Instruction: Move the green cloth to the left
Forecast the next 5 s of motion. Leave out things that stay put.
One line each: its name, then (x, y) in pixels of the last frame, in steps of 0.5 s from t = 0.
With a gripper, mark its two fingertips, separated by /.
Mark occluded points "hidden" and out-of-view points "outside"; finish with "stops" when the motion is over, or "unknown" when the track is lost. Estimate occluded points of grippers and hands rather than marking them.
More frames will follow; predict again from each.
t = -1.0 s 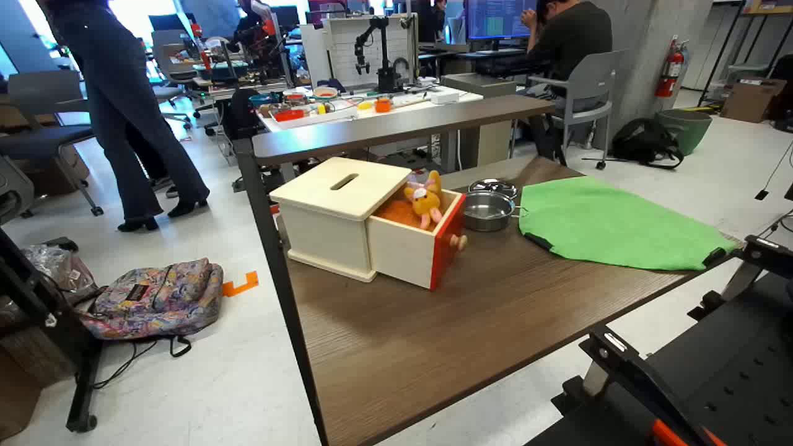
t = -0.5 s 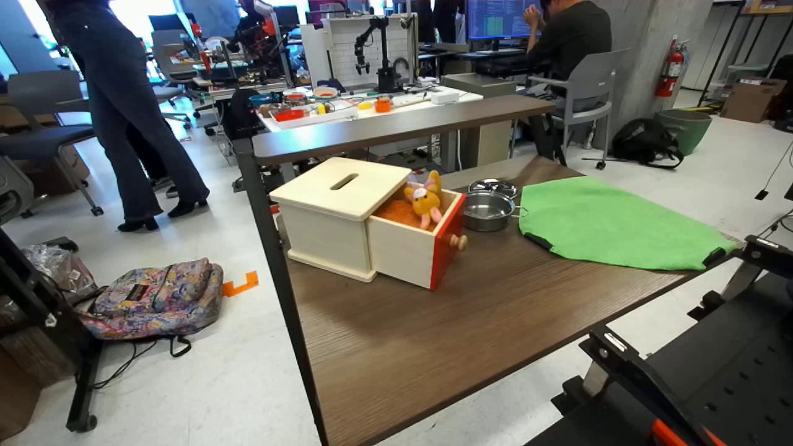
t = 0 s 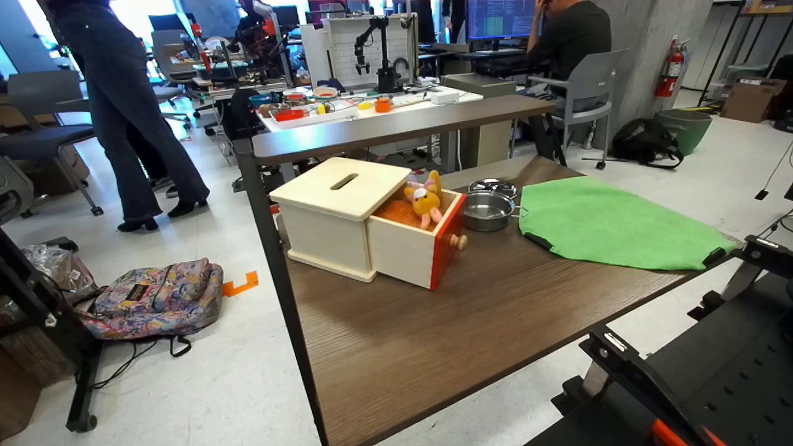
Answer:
green cloth: (617, 224) (617, 224) (617, 224) (617, 224) (616, 224) (610, 226) (599, 235) (589, 250) (572, 266) (569, 263) (566, 260)
gripper: outside (763, 78)/(709, 85) (714, 153)/(666, 163) (677, 191)/(632, 201) (654, 211)/(611, 221) (638, 218)/(595, 228) (619, 227)/(579, 239) (598, 258)/(558, 274) (571, 271)/(530, 292) (565, 262)/(523, 284) (568, 178)/(524, 197)

